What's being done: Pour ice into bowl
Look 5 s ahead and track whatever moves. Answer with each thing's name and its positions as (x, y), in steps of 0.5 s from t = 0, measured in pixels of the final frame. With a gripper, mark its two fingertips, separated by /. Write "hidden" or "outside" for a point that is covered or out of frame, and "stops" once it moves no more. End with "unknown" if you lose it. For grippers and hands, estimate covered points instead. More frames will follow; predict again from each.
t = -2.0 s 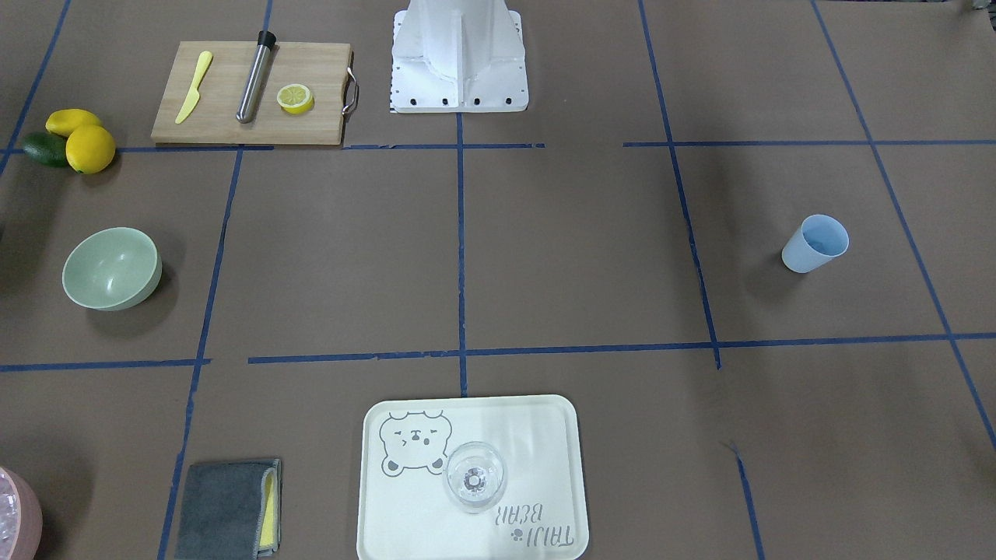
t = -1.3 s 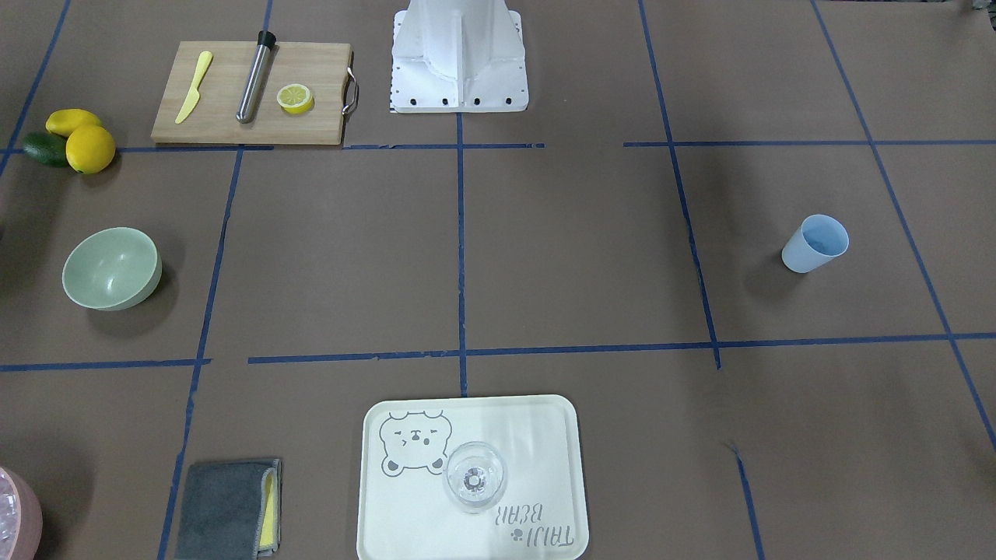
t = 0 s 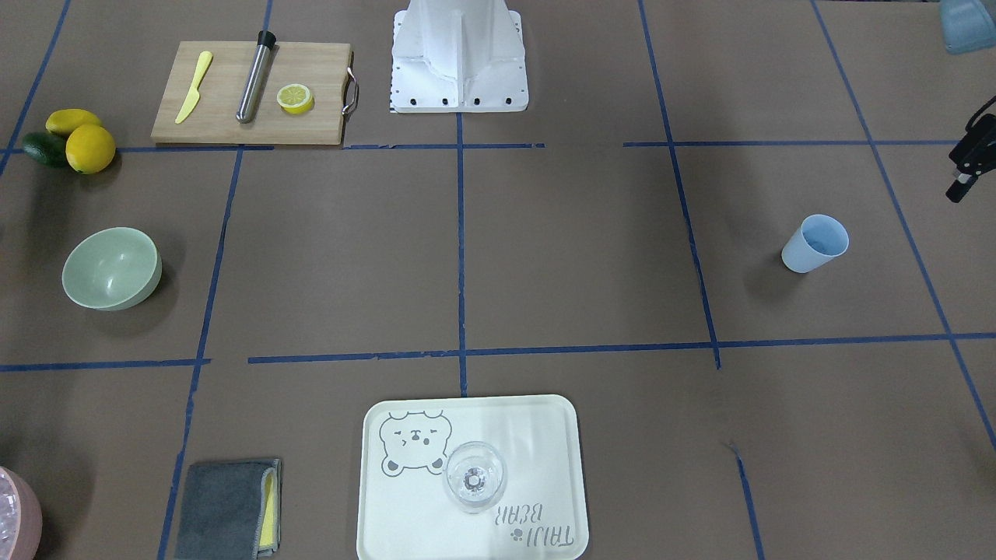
light green bowl: (112, 269) (112, 269) (112, 269) (114, 268) (124, 257) (152, 247) (272, 238) (393, 228) (511, 220) (538, 230) (565, 240)
robot's left gripper: outside/(955, 199) (978, 199)/(913, 189) (938, 202)/(877, 195) (901, 207)/(843, 200) (882, 208)/(826, 202) (873, 209)/(816, 203) (862, 190)/(808, 185) (837, 187)/(787, 186) (820, 192)/(772, 193) (824, 203)/(776, 205) (818, 216)/(771, 219)
robot's right gripper: outside (68, 274)/(13, 275) (95, 280)/(42, 280) (100, 272)/(52, 272) (83, 272)/(75, 272) (107, 253)/(105, 253) (192, 244)/(189, 244) (346, 229)/(344, 229) (471, 225)/(469, 225) (530, 246)/(527, 246) (544, 245)/(535, 244)

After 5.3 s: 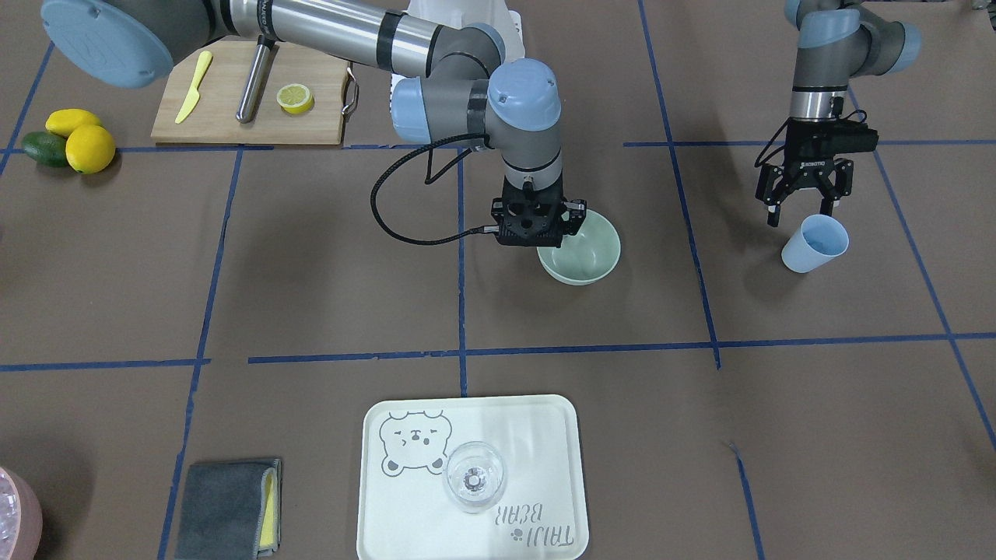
light blue cup: (814, 244) (814, 244) (814, 244) (814, 244) (815, 244) (816, 244) (820, 246) (820, 249) (801, 253) (782, 257) (747, 255)
ice cubes: hidden hidden hidden hidden hidden hidden hidden hidden hidden (773, 263) (745, 261)
robot's left gripper: (822, 223)/(774, 226) (832, 234)/(783, 240) (820, 246)/(772, 252) (822, 250)/(775, 256) (826, 251)/(779, 257) (827, 253)/(784, 259) (836, 256)/(794, 263) (838, 260)/(801, 266) (846, 264)/(804, 269) (810, 274)/(766, 279) (772, 270)/(722, 273)
robot's right gripper: (554, 243)/(528, 243) (572, 237)/(520, 235) (581, 231)/(527, 230) (582, 233)/(527, 233) (582, 232)/(527, 232) (576, 234)/(520, 234) (552, 243)/(496, 242) (541, 246)/(485, 245) (495, 247)/(440, 245) (472, 250)/(417, 247) (461, 255)/(407, 252)

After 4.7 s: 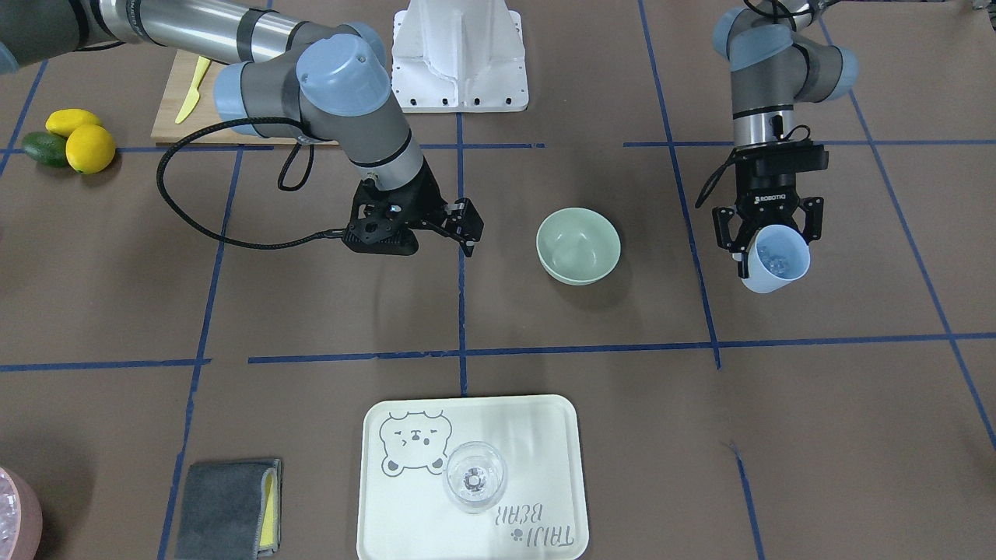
light blue cup: (775, 258) (728, 253) (682, 247) (665, 233) (649, 219) (635, 207) (633, 206) (639, 214) (643, 221) (643, 225) (649, 227)
ice cubes: (773, 263) (727, 259) (682, 255) hidden hidden hidden hidden hidden hidden hidden hidden
robot's left gripper: (795, 273)/(748, 277) (765, 270)/(715, 275) (713, 260)/(668, 267) (693, 244)/(654, 253) (661, 219)/(634, 228) (660, 211)/(642, 218) (654, 211)/(640, 218) (660, 219)/(649, 228) (655, 220)/(642, 232) (654, 225)/(641, 236) (669, 232)/(662, 241)
robot's right gripper: (468, 252)/(413, 249) (458, 257)/(404, 253) (436, 250)/(382, 247) (420, 242)/(366, 240) stops

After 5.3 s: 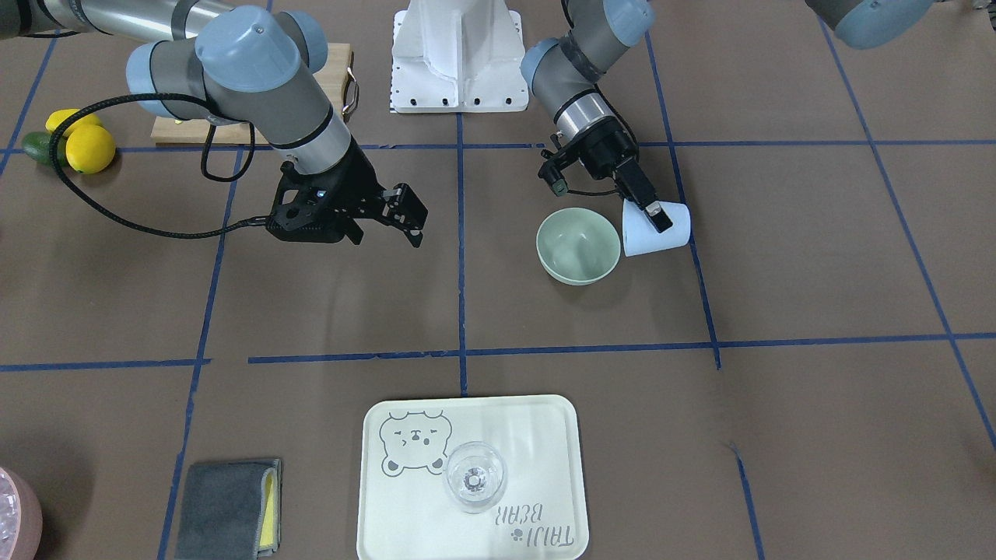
light blue cup: (655, 227) (656, 228) (656, 228) (658, 227) (665, 225) (684, 226) (720, 228) (769, 229) (802, 235) (830, 241) (838, 245)
robot's left gripper: (670, 230)/(667, 237) (668, 229)/(669, 237) (667, 229)/(669, 238) (674, 229)/(672, 240) (686, 222)/(674, 238) (708, 224)/(688, 243) (746, 234)/(716, 252) (804, 236)/(764, 251) (829, 247)/(784, 256) (857, 256)/(808, 259) (858, 261)/(812, 260)
robot's right gripper: (417, 242)/(362, 241) (418, 235)/(363, 234) (418, 235)/(364, 233) (420, 234)/(365, 233) (421, 233)/(367, 232) (424, 232)/(370, 232) (429, 228)/(375, 229) (448, 218)/(394, 218) (459, 213)/(405, 214) (466, 213)/(411, 215) (474, 216)/(420, 218)

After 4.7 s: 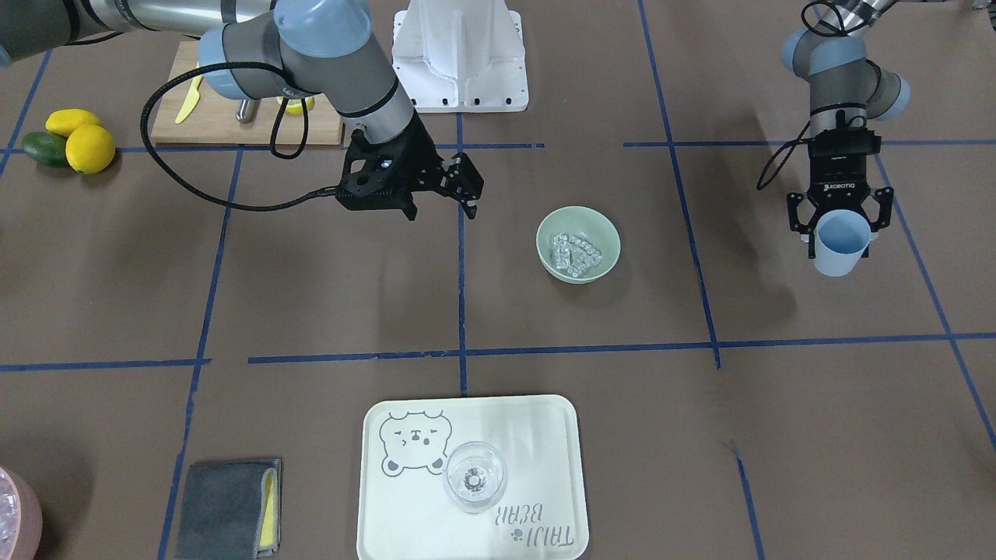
light blue cup: (840, 243) (836, 247) (831, 250) (820, 250) (809, 249) (813, 238) (823, 224) (818, 225) stops
robot's left gripper: (862, 258)/(814, 259) (853, 264)/(809, 262) (846, 267)/(804, 266) (845, 269)/(803, 267) (823, 268)/(784, 264) (823, 254)/(785, 247) (833, 242)/(795, 235) (836, 242)/(790, 235) (841, 239)/(789, 231) (841, 235)/(790, 227) (842, 225)/(791, 215)
robot's right gripper: (471, 215)/(416, 217) (476, 216)/(421, 218) (498, 222)/(443, 223) (530, 235)/(475, 234) (544, 246)/(489, 243) (545, 245)/(491, 242) (547, 241)/(493, 239) (548, 240)/(494, 238) (548, 239)/(494, 237) (547, 239)/(494, 237) (558, 240)/(505, 238)

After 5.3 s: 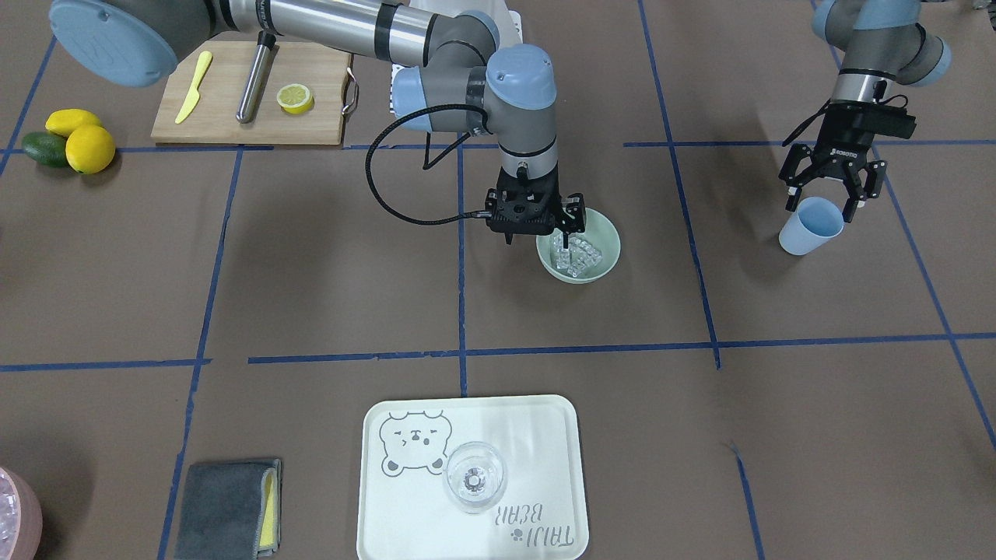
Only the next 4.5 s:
light green bowl: (579, 246) (581, 244) (584, 242) (586, 240) (540, 238) (486, 235) (430, 233) (301, 233) (203, 233) (126, 232)
ice cubes: (576, 254) (578, 252) (581, 251) (583, 249) (539, 247) (488, 245) (436, 243) (314, 242) (220, 241) (145, 240)
robot's left gripper: (843, 222)/(791, 212) (842, 213)/(790, 201) (843, 212)/(791, 200) (849, 211)/(797, 198) (890, 218)/(833, 203) (912, 246)/(847, 232) (934, 257)/(867, 240) outside/(941, 261) outside/(954, 253) outside/(957, 252)
robot's right gripper: (562, 245)/(511, 241) (559, 248)/(510, 244) (550, 248)/(524, 246) (545, 244)/(543, 244) (558, 236)/(555, 236) (498, 241)/(495, 241) (392, 242)/(389, 243) (275, 241)/(272, 241) (133, 240)/(130, 240) (84, 236)/(81, 236)

